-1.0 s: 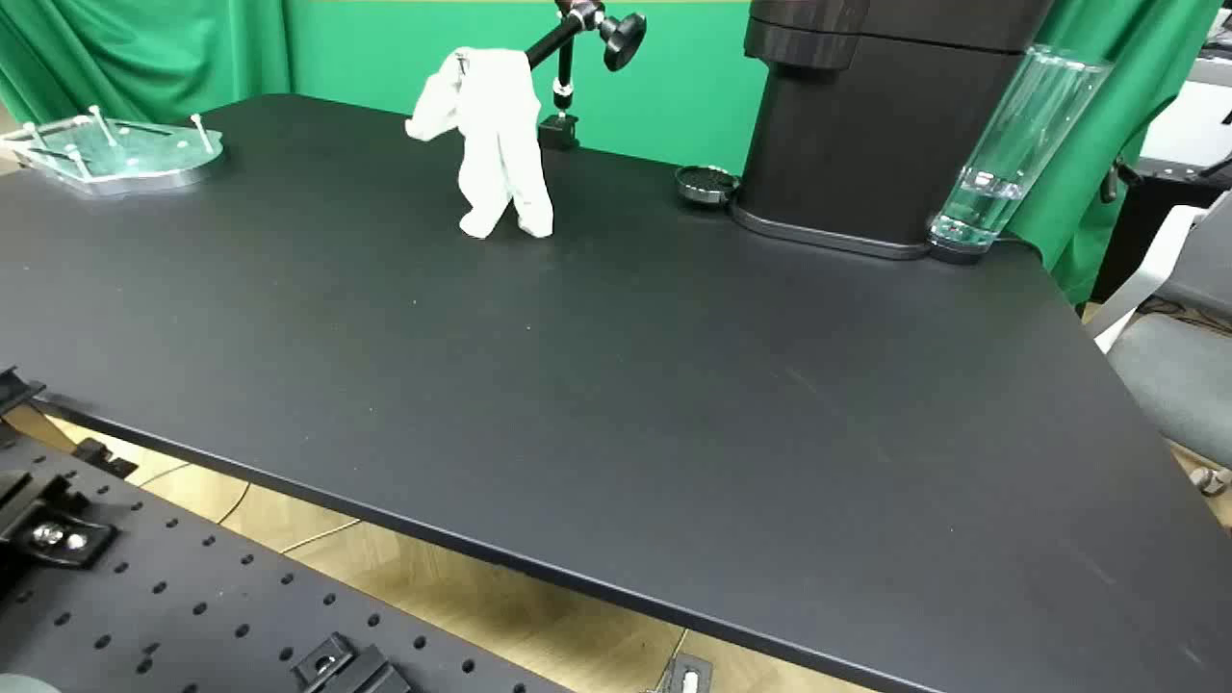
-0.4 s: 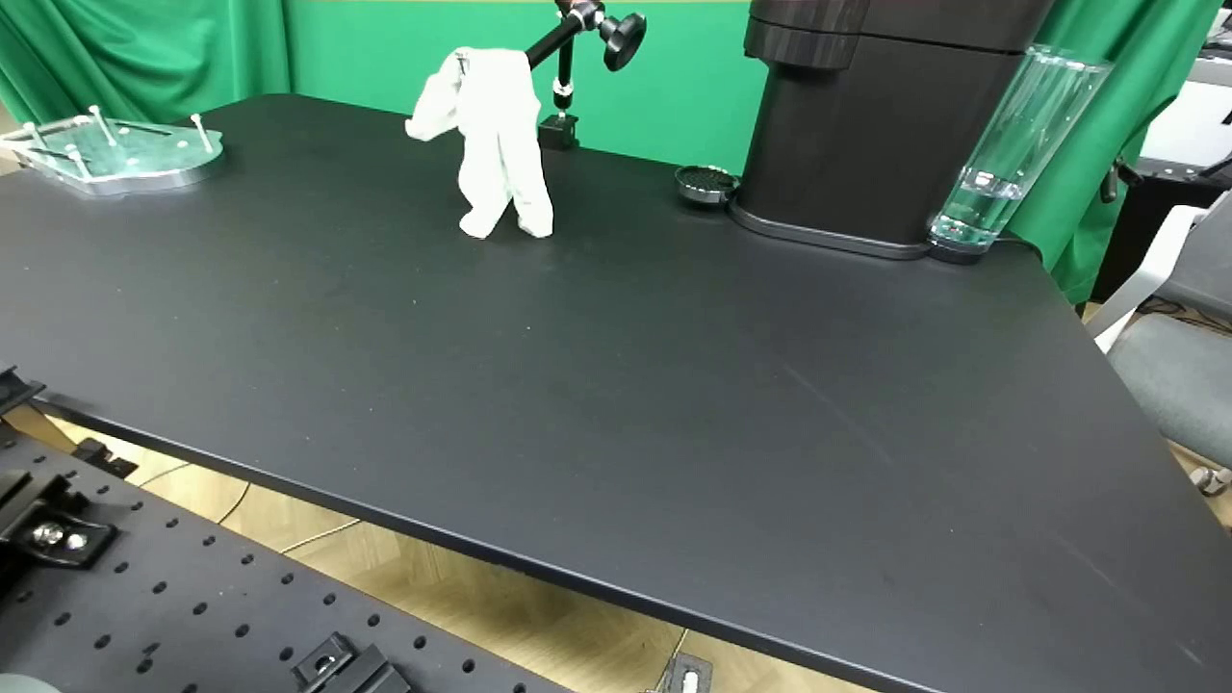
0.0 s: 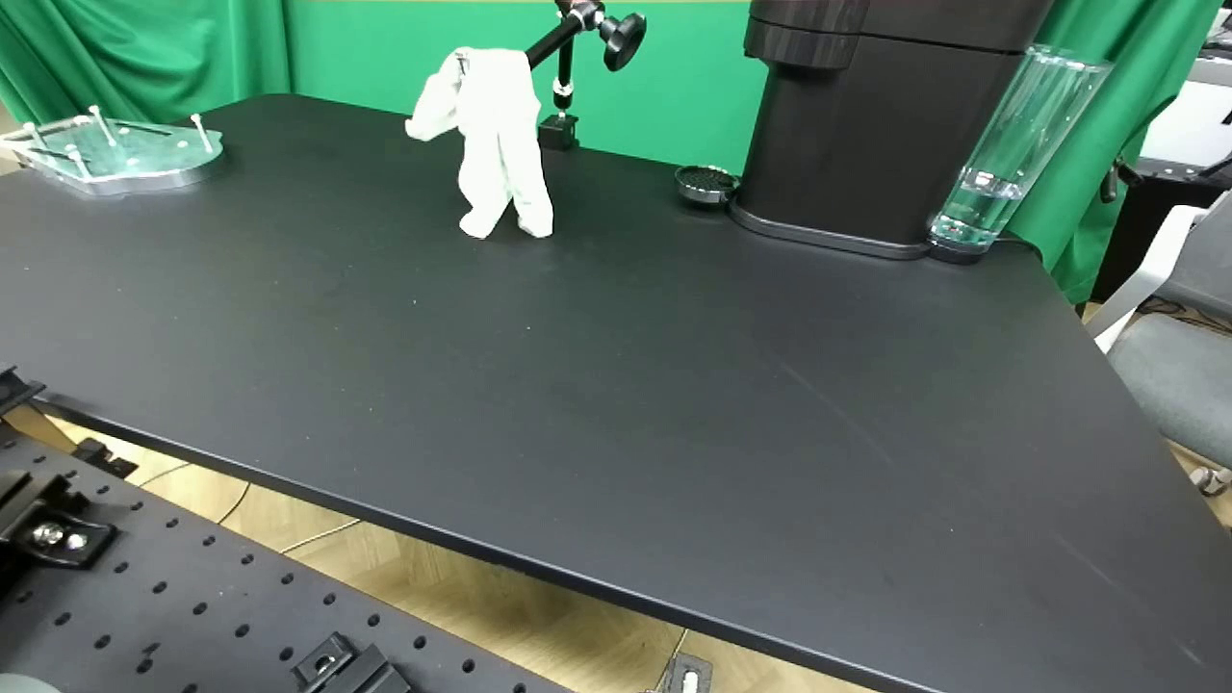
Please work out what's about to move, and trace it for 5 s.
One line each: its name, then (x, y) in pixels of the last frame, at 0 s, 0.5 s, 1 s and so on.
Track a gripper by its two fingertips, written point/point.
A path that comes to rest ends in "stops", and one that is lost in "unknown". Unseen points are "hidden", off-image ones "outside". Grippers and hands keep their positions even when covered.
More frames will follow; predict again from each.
white cloth: (489, 135) (489, 135) (489, 135) (489, 135) (489, 135) (489, 135) (489, 134) (487, 131) (486, 127) (460, 115) (432, 138)
black two-finger gripper: outside outside outside outside (439, 60)/(537, 35) (450, 85)/(537, 64) (461, 106)/(534, 87) (466, 91)/(514, 80) (471, 77)/(494, 72) (447, 47)/(459, 46) (418, 53)/(431, 51)

